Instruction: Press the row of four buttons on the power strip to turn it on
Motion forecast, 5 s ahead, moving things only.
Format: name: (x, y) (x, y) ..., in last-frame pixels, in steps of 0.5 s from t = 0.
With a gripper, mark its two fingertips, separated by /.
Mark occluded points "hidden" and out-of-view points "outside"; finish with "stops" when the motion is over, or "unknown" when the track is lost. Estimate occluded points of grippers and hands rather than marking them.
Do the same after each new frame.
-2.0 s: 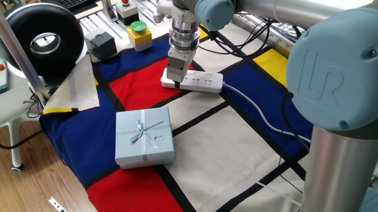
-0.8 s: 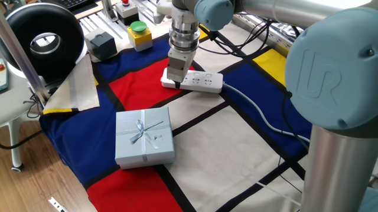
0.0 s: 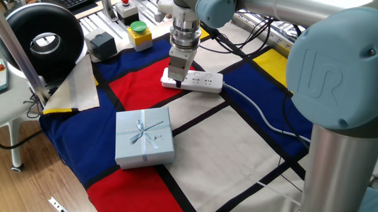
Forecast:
gripper: (179, 86)/(185, 73) (180, 85)/(187, 72) (184, 81)/(190, 68) (184, 77)/(190, 64) (181, 77)/(187, 64) (169, 78)/(176, 66) (163, 80)/(171, 68) (165, 83)/(172, 70) stops

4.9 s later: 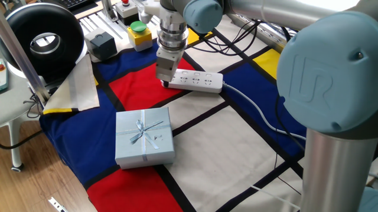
gripper: (166, 85)/(172, 72) (165, 85)/(172, 72) (166, 85)/(173, 72) (167, 86)/(173, 73) (167, 86)/(173, 73) (167, 86)/(174, 73) (168, 86)/(176, 75) (170, 85)/(178, 74) (173, 88)/(181, 77) (178, 90)/(187, 81) (177, 93)/(187, 84)

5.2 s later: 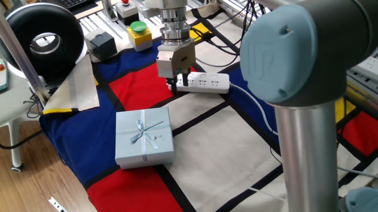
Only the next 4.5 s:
gripper: (176, 95)/(186, 87) (168, 97)/(180, 92) (157, 96)/(170, 93) (159, 94)/(172, 90) (161, 94)/(174, 88) (164, 93)/(177, 88) (171, 94)/(184, 88) (177, 95)/(190, 88) (176, 83)/(187, 73) (172, 78)/(183, 68)

